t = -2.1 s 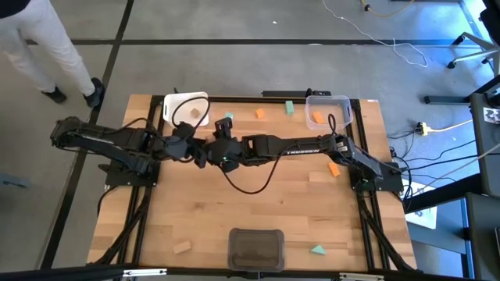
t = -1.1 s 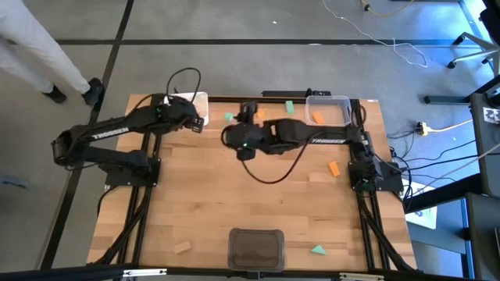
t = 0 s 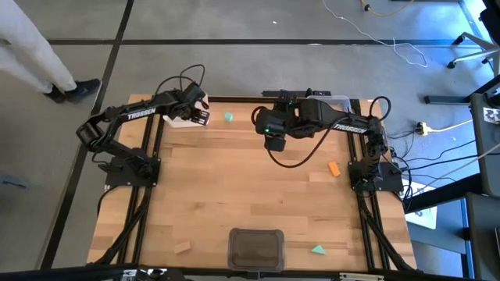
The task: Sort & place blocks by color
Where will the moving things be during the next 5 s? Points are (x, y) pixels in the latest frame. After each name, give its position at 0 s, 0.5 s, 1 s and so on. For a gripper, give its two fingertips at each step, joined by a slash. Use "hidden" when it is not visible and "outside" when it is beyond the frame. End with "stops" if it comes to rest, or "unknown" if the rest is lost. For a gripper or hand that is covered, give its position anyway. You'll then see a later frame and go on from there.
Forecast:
orange rectangular block: (334, 169) (334, 169) (334, 169) (334, 169) (334, 169) (334, 169) (334, 169) (334, 169) hidden hidden (317, 116)
robot's left gripper: (188, 112)/(195, 115) (187, 109)/(196, 113) (202, 119)/(207, 125) (203, 127)/(207, 134) (207, 135)/(210, 143) stops
robot's right gripper: (270, 122)/(273, 111) (279, 120)/(284, 108) (297, 121)/(303, 110) (317, 141)/(327, 137) (333, 160)/(342, 156) (332, 168)/(341, 165) (329, 173)/(338, 170) (319, 160)/(324, 158) (312, 135)/(318, 132) (321, 113)/(327, 112) (318, 116)/(323, 115)

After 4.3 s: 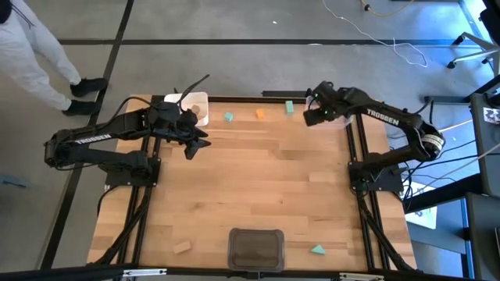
robot's left gripper: (209, 136)/(211, 143) (209, 136)/(211, 143) (209, 136)/(211, 143) (208, 135)/(211, 143) (205, 138)/(208, 145) (217, 123)/(222, 130) (244, 99)/(249, 106) (254, 108)/(259, 115) (256, 112)/(261, 118) (252, 111)/(257, 117) (226, 112)/(232, 118)
robot's right gripper: (318, 116)/(324, 115) (319, 113)/(325, 112) (316, 117)/(323, 115) (308, 106)/(318, 104) (316, 108)/(327, 105) (315, 105)/(325, 100) stops

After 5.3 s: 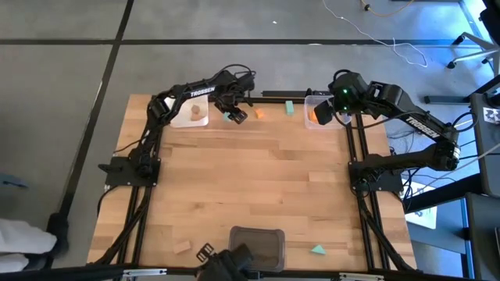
teal cube: (227, 116) (227, 116) (228, 116) (228, 116) (227, 116) hidden (260, 116) (267, 127) (274, 135) stops
robot's left gripper: (225, 113)/(231, 119) (225, 114)/(232, 119) (225, 112)/(232, 116) (227, 118)/(233, 122) (225, 115)/(229, 118) (225, 113)/(229, 117) (254, 109)/(257, 112) (268, 129)/(269, 131) (277, 136)/(277, 139) (279, 140)/(278, 143) (279, 140)/(278, 142)
robot's right gripper: (318, 106)/(329, 100) (318, 106)/(329, 100) (316, 104)/(327, 98) (316, 104)/(327, 98) (316, 104)/(327, 98) (316, 104)/(327, 98) (311, 114)/(316, 102) (299, 126)/(298, 111) (283, 142)/(278, 128) (278, 144)/(274, 129) (278, 141)/(275, 132)

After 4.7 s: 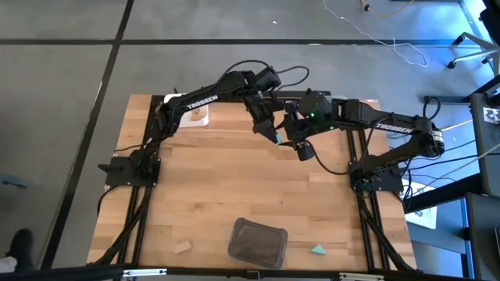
teal cube: (277, 138) (277, 137) (276, 134) (277, 130) (280, 151) (282, 179) (279, 199) (273, 213) (267, 227) (261, 232) (259, 232)
robot's left gripper: (279, 140)/(278, 142) (278, 139)/(278, 141) (277, 133)/(277, 137) (273, 124)/(273, 128) (256, 108)/(258, 114) (245, 98)/(245, 106) (231, 98)/(231, 107) stops
robot's right gripper: (278, 143)/(274, 130) (277, 141)/(275, 132) (276, 139)/(274, 131) (278, 137)/(276, 129) (281, 155)/(279, 147) (286, 183)/(285, 175) (277, 218)/(276, 210) (268, 238)/(267, 230) (266, 237)/(265, 229) (265, 238)/(264, 228) (264, 218)/(265, 213)

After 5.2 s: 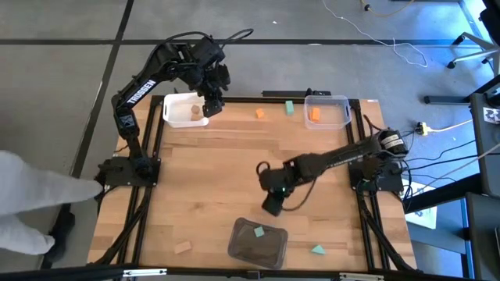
robot's right gripper: (270, 201)/(272, 198) (271, 173)/(274, 168) (282, 145)/(288, 140) (287, 116)/(294, 113) (286, 112)/(293, 109) (288, 110)/(295, 107) (285, 108)/(293, 106) (284, 104)/(291, 102) (287, 104)/(294, 102) (288, 108)/(295, 106) (285, 113)/(291, 111)

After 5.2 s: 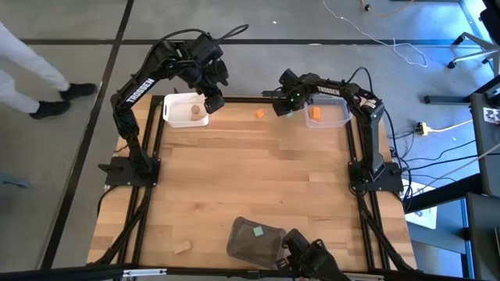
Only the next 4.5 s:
teal rectangular block: (289, 109) (290, 107) hidden (268, 137) (268, 161) (269, 201) (269, 232) (266, 243) (268, 244) (273, 249)
robot's left gripper: (220, 93)/(224, 101) (220, 93)/(224, 101) (221, 93)/(224, 102) (226, 102)/(226, 110) (223, 98)/(222, 107) (220, 93)/(219, 103) (220, 93)/(219, 103) (219, 92)/(219, 101) stops
robot's right gripper: (285, 113)/(290, 111) (286, 113)/(290, 111) (287, 110)/(291, 106) (279, 134)/(280, 128) (275, 170)/(274, 163) (279, 209)/(278, 201) (280, 238)/(278, 230) (273, 248)/(270, 241) (276, 246)/(273, 237) (267, 237)/(264, 226)

